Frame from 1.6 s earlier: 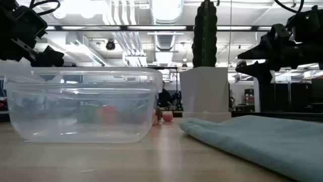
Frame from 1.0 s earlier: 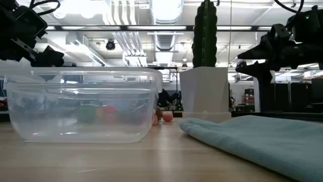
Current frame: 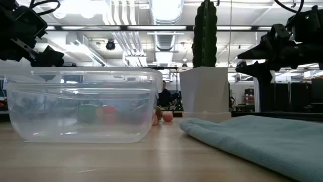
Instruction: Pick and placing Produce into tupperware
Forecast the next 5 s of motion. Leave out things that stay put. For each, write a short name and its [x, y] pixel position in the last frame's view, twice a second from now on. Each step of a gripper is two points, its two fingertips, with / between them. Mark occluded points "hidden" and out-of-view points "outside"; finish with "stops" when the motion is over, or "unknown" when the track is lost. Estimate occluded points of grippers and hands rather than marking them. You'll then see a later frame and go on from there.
robot's left gripper: [59, 63]/[34, 43] [59, 63]/[34, 43] [59, 63]/[34, 43] [73, 33]/[54, 6] outside [79, 40]/[82, 33] [83, 42]/[79, 41] [83, 80]/[75, 71] [92, 84]/[88, 81] [85, 91]/[93, 84] [90, 92]/[93, 84]

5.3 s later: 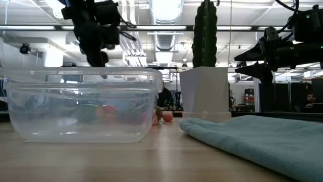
green toy cucumber: [89, 113] [89, 113] [89, 113] [89, 113] [89, 113] [89, 113] [89, 113] [89, 113] [89, 113] [90, 112] [98, 84]
robot's left gripper: [107, 77]/[103, 70] [111, 72]/[105, 67] [117, 74]/[111, 72] [119, 72]/[120, 66] [119, 70]/[124, 62] [100, 84]/[98, 77] [95, 96]/[80, 96] [93, 112]/[77, 113] [90, 116]/[78, 118] [92, 113]/[83, 114] [103, 70]/[100, 63]

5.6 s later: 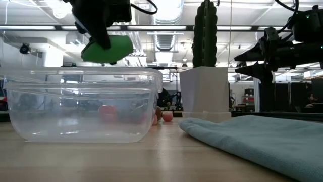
green toy cucumber: [107, 49] [94, 91] [114, 112] [106, 112] [99, 113] [94, 113] [88, 113] stops
robot's left gripper: [112, 63]/[107, 50] [101, 100]/[91, 95] [115, 86]/[107, 76] [121, 59]/[121, 55] [109, 69]/[109, 71] [109, 96]/[103, 99] [114, 88]/[112, 93] [116, 84]/[119, 88] [119, 70]/[119, 68] [112, 91]/[109, 90] [110, 99]/[102, 98]

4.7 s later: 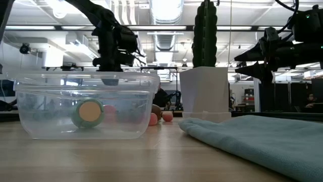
green toy cucumber: [88, 113] [88, 113] [88, 113] [88, 113] [88, 113] [88, 113] [88, 113] [88, 113] [88, 113] [91, 113] [98, 113]
red toy tomato: [107, 114] [107, 114] [107, 114] [107, 113] [106, 112] [105, 111] [97, 76] [88, 41] [80, 55] [67, 75] [57, 114]
robot's left gripper: [115, 93]/[110, 92] [115, 99]/[107, 100] [113, 108]/[106, 110] [101, 113]/[93, 115] [101, 113]/[94, 115] [106, 110]/[101, 112] [110, 66]/[106, 61] [96, 56]/[84, 43] [82, 71]/[64, 54] [76, 75]/[59, 51] [102, 64]/[95, 55]

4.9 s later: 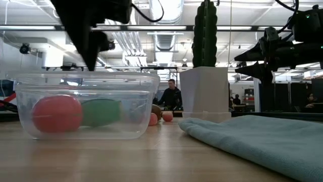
small red toy fruit: [133, 117] [133, 117] [133, 117] [133, 117] [133, 117] [133, 117] [132, 117] [131, 117] [128, 112] [118, 87] [109, 61]
robot's left gripper: [92, 69]/[84, 54] [117, 74]/[112, 75] [118, 88]/[119, 85] [126, 104]/[124, 104] [120, 115]/[119, 115] [126, 115]/[126, 115] [127, 116]/[126, 117] [124, 118]/[123, 118] [123, 118]/[123, 118] [124, 107]/[124, 107] [112, 62]/[110, 58]

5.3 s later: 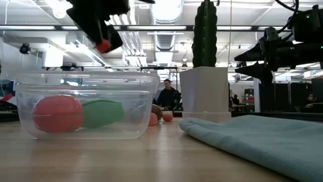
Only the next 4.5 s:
small red toy fruit: [103, 46] [95, 84] [92, 121] stops
robot's left gripper: [106, 52]/[101, 46] [98, 85]/[92, 79] [101, 77]/[94, 70] [105, 90]/[100, 88] [112, 104]/[107, 103] [110, 111]/[104, 110] [115, 110]/[110, 109] [115, 111]/[110, 112] [117, 116]/[113, 117] [118, 119]/[114, 121]

